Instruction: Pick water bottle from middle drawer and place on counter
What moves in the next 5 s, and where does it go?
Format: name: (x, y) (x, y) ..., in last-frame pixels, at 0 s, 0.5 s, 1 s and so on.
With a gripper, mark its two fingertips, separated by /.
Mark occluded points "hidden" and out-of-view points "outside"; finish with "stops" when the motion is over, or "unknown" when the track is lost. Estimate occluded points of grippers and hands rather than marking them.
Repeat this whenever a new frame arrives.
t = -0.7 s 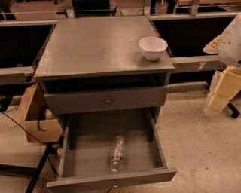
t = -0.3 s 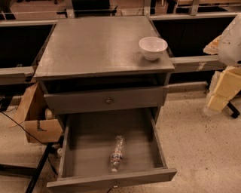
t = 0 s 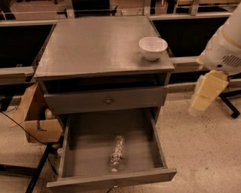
robot gripper with yellow fingers: (194, 113)/(198, 61) (151, 127)/(174, 91) (130, 134)/(160, 107) (119, 136)/(151, 115) (108, 139)/(142, 124) (110, 139)/(144, 127) (109, 141)/(144, 138) (103, 143)/(138, 149) (95, 145)/(128, 153) (93, 148)/(123, 155) (100, 152)/(121, 156)

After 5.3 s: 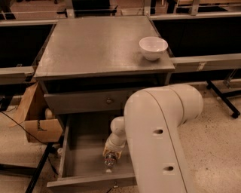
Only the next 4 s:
clear plastic water bottle: (111, 153) (120, 150) (137, 139) (151, 117) (149, 83) (138, 58) (121, 46) (110, 39) (112, 40)
robot gripper with yellow fingers: (104, 155)/(119, 157) (113, 151)/(127, 153) (130, 141)/(145, 143) (143, 121)/(160, 120) (141, 89)/(159, 86) (131, 65)/(149, 62) (114, 53)/(131, 50) (104, 45)/(120, 43) (105, 45)/(121, 42)

